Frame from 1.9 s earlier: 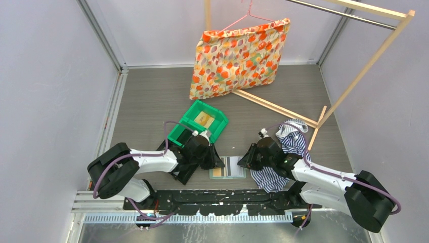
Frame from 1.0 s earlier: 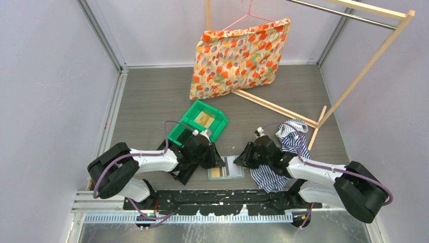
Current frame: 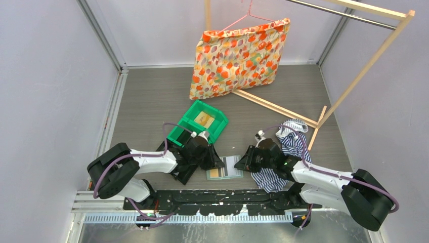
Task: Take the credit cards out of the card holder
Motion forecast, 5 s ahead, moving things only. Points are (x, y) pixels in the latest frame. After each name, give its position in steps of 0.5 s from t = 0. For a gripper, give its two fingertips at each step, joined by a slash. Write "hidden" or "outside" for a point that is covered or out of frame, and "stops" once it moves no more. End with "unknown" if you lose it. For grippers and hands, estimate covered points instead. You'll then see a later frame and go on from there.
robot's right gripper: (235, 166)/(237, 167) (234, 166)/(237, 167) (233, 168)/(236, 169) (232, 168)/(233, 168) (230, 167)/(232, 168) (230, 166)/(233, 167) (227, 165)/(228, 166) (228, 165)/(228, 165) (230, 162)/(230, 162) stops

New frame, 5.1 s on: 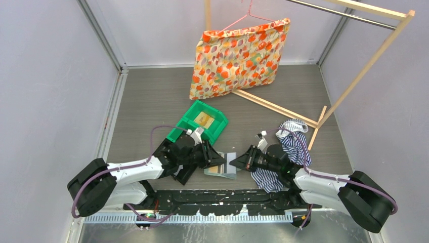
pale green card holder: (221, 165) (225, 169) stops
robot's right gripper: (230, 163)/(230, 163) (233, 166)/(236, 168) (241, 161)/(245, 163) (238, 165)/(242, 167) (237, 163)/(241, 165) (236, 165)/(240, 167) (235, 165)/(239, 167) (235, 165)/(239, 167) (235, 166)/(239, 167) (232, 165)/(236, 167) (230, 164)/(234, 166)

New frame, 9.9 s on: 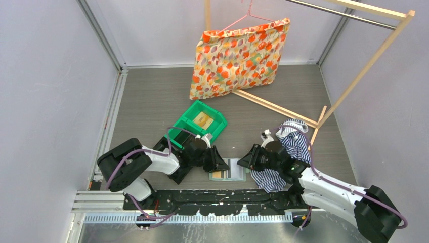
pale green card holder: (227, 170) (227, 170) (227, 170) (227, 170) (227, 170) (227, 170) (227, 170) (226, 170) (220, 170) (213, 173) (211, 174)
silver card with black stripe: (227, 168) (227, 168) (227, 168) (227, 168) (227, 168) (227, 168) (227, 168) (226, 168) (220, 168) (213, 171) (210, 173)
robot's left gripper: (226, 168)/(229, 167) (226, 168)/(229, 167) (226, 168)/(229, 167) (226, 168)/(229, 167) (227, 168)/(229, 167) (226, 169)/(228, 168) (226, 168)/(227, 168) (225, 167)/(225, 167) (218, 167)/(218, 167) (210, 171)/(210, 171) (208, 172)/(208, 172)

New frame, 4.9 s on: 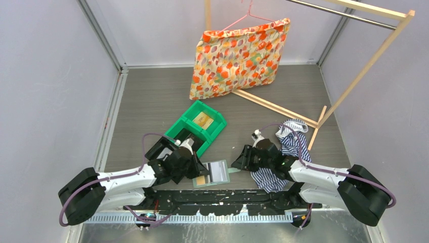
pale green card holder: (211, 174) (211, 174) (211, 174) (214, 173) (216, 173) (218, 173) stops
silver card with black stripe: (210, 173) (210, 173) (210, 173) (209, 173) (208, 173) (206, 170) (196, 160) hidden hidden hidden hidden
robot's left gripper: (208, 172)/(208, 172) (208, 173)/(208, 173) (208, 173)/(208, 173) (207, 173)/(207, 173) (203, 174)/(203, 174) (202, 172)/(202, 172) (187, 155)/(187, 155) (160, 148)/(160, 148) (163, 149)/(163, 149) (173, 153)/(173, 153) (176, 158)/(176, 158)
robot's right gripper: (232, 165)/(237, 166) (231, 164)/(241, 166) (233, 167)/(235, 168) (238, 166)/(238, 166) (241, 167)/(241, 167) (242, 166)/(242, 166) stops

